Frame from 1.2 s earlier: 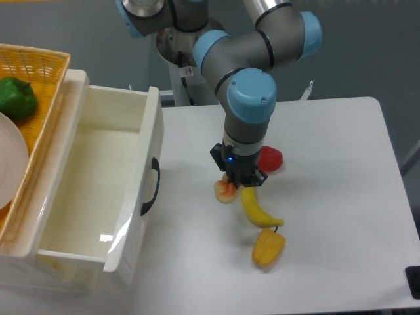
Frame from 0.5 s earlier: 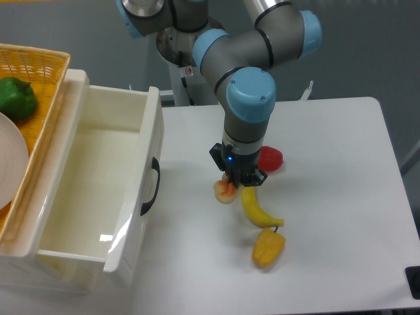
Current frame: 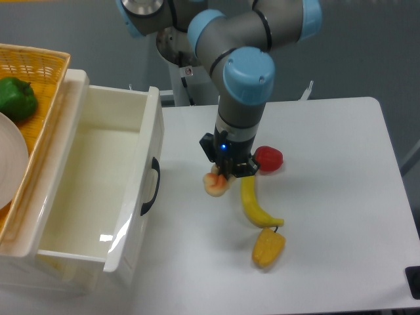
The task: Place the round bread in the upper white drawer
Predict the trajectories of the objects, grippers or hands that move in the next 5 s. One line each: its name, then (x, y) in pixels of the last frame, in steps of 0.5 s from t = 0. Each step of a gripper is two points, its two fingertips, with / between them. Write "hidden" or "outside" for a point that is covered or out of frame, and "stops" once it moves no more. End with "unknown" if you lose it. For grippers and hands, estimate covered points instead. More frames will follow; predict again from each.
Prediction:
round bread: (217, 182) (204, 178) (188, 177) (182, 163) (176, 149) (162, 136) (140, 125) (131, 131) (119, 137) (113, 143) (110, 144)
gripper: (223, 179)/(220, 177) (210, 176)/(206, 173) (190, 176)/(186, 174) (194, 177)/(189, 175) (184, 157)/(179, 155) (167, 128)/(162, 127) (142, 124)/(136, 123) (133, 130)/(127, 129) (122, 136)/(117, 135) (117, 143)/(109, 140) (119, 149)/(98, 141)

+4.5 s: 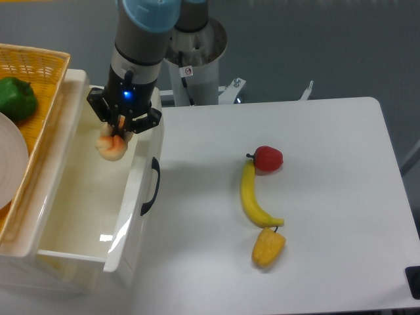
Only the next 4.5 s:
round bread: (113, 143) (110, 144) (110, 147) (117, 156) (126, 169) (114, 173) stops
gripper: (117, 143)/(109, 140) (119, 149)/(98, 141) (119, 149)/(95, 140) (119, 149)/(94, 140) (119, 148)/(94, 139) (119, 149)/(94, 139) (148, 151)/(118, 140) (199, 152)/(165, 141) (230, 165)/(193, 154) (248, 178)/(207, 169)

